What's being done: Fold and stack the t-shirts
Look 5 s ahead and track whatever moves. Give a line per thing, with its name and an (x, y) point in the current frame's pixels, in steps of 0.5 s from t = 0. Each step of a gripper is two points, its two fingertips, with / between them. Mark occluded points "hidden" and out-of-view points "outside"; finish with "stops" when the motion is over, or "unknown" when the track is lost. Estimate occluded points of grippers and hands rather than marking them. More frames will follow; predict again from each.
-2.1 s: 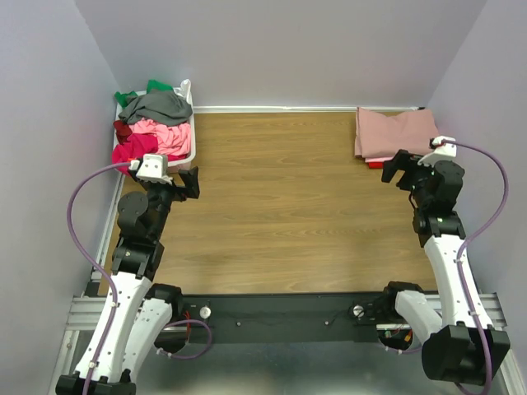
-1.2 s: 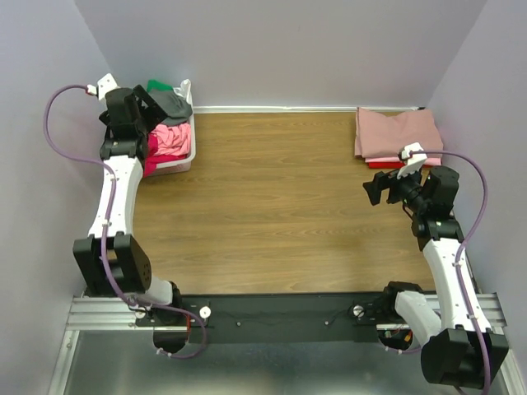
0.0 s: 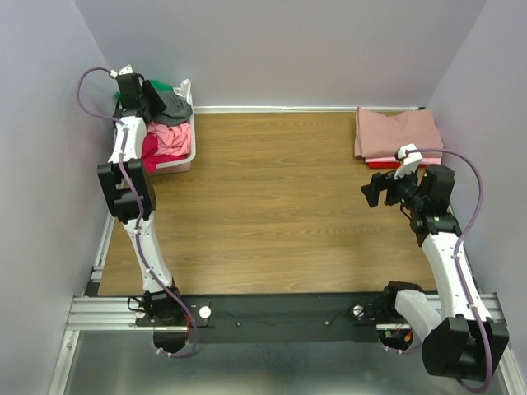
dark gray t-shirt: (156, 108) (156, 104) (156, 97) (187, 131) (244, 201) (267, 231) (273, 246) (273, 248) (273, 248) (273, 246) (296, 228)
robot's left gripper: (146, 112)/(160, 103) (153, 106)/(155, 104) (139, 65)/(139, 65) (174, 84)/(174, 84) (237, 155)/(237, 155) (271, 204)/(271, 204) (255, 212)/(269, 221) (202, 171)/(234, 178) (198, 174)/(229, 181) stops
robot's right gripper: (362, 187)/(388, 178) (362, 188)/(388, 178) (362, 188)/(388, 178) (363, 188)/(388, 178) (363, 188)/(389, 178) (363, 189)/(388, 178) (356, 197)/(378, 183) (317, 213)/(324, 192) (285, 218)/(291, 199) (285, 225)/(286, 222) (333, 180)/(333, 180)

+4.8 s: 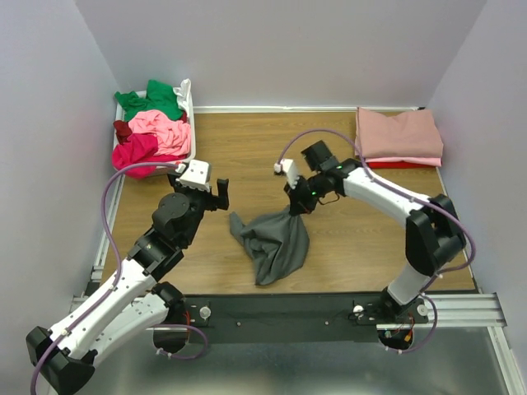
dark gray t-shirt: (274, 244) (322, 208) (322, 208) (322, 208) (327, 194) (339, 159) (354, 129) (303, 221) stops
robot's left gripper: (196, 173)/(228, 179) (218, 178)/(245, 187) (272, 184)/(291, 197) (295, 185)/(309, 196) (304, 200)/(304, 200) (314, 123)/(314, 123) (282, 99)/(282, 99) (215, 178)/(238, 183) (258, 208)/(276, 214) (300, 248)/(317, 254) (299, 258)/(313, 264)
robot's right gripper: (291, 212)/(291, 212) (354, 191)/(354, 191) (360, 193)/(360, 193) (358, 194)/(358, 194) (357, 192)/(357, 192) (381, 113)/(381, 113) (376, 100)/(376, 100) (313, 269)/(306, 250) (339, 216)/(351, 201) (351, 211)/(368, 202) (354, 209)/(372, 201)

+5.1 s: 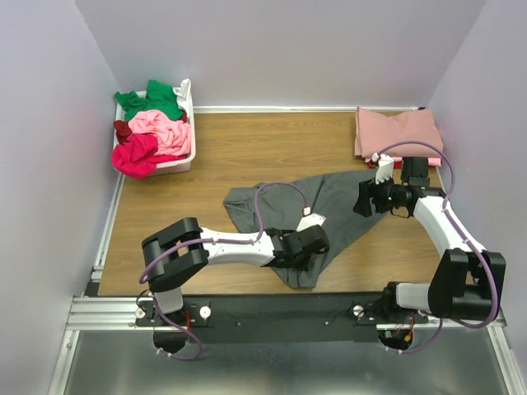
dark gray t-shirt: (303, 221) (299, 225) (296, 230) (296, 234) (296, 239) (296, 239) (296, 239) (298, 240) stops
robot's left gripper: (302, 262)/(303, 262) (279, 267)/(279, 267) (259, 287)/(269, 285) (249, 257)/(264, 257) (241, 218)/(263, 217) (240, 216)/(261, 217) (238, 218)/(259, 218) (236, 214)/(257, 215) (232, 203)/(254, 204) (219, 205)/(242, 200) (221, 188)/(243, 188)
robot's right gripper: (354, 209)/(372, 201) (359, 208)/(377, 201) (359, 203)/(373, 197) (321, 206)/(328, 197) (319, 204)/(325, 199) (322, 202)/(328, 196) (326, 202)/(326, 202) (376, 230)/(376, 230) (391, 235)/(402, 215) (358, 202)/(372, 193) (362, 185)/(377, 182)

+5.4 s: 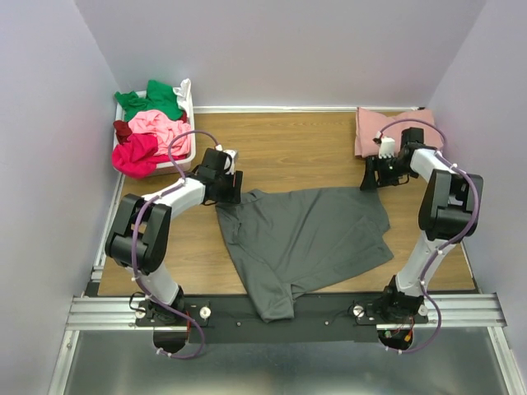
robot's left gripper: (222, 198)/(240, 199) (231, 202)/(242, 203) (236, 190)/(236, 190) (236, 201)/(236, 201) (232, 196)/(237, 197) (232, 196)/(237, 197) (232, 196)/(238, 197) (233, 197)/(238, 198) (230, 184)/(241, 185) (225, 192)/(237, 194) (236, 198)/(237, 198)
robot's right gripper: (361, 188)/(375, 186) (362, 193)/(365, 192) (358, 195)/(358, 195) (351, 260)/(351, 256) (347, 233)/(350, 226) (347, 260)/(349, 252) (347, 265)/(349, 257) (347, 247)/(347, 247) (358, 198)/(358, 198) (354, 195)/(354, 195) (354, 193)/(354, 193)

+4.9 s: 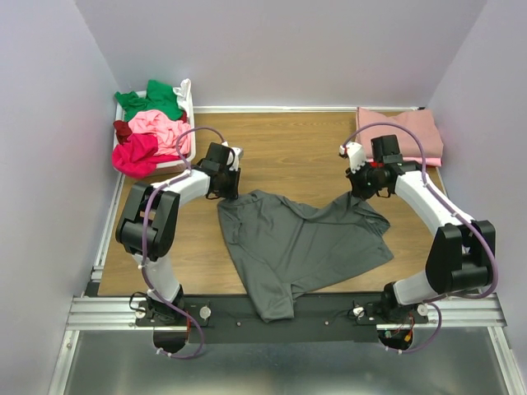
robot's left gripper: (232, 196)/(238, 197) (242, 192)/(242, 192) (278, 246)/(280, 247) (264, 211)/(277, 217) (257, 241)/(270, 247) (270, 248)/(270, 248) (287, 214)/(287, 214) (280, 212)/(287, 217) (267, 238)/(277, 239) (270, 234)/(284, 234) (269, 232)/(282, 232)

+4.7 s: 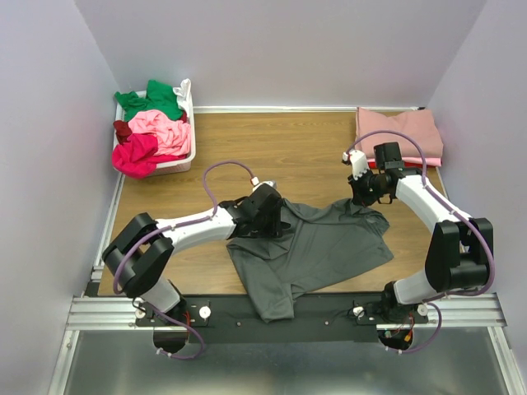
robot's left gripper: (268, 234)/(282, 234) (269, 232)/(282, 232) (271, 231)/(274, 231) (270, 224)/(277, 224) (268, 227)/(278, 227) (269, 227)/(280, 226) (269, 227)/(279, 227) (268, 225)/(278, 225) (274, 225)/(274, 225) (273, 219)/(274, 219) (276, 211)/(277, 211)

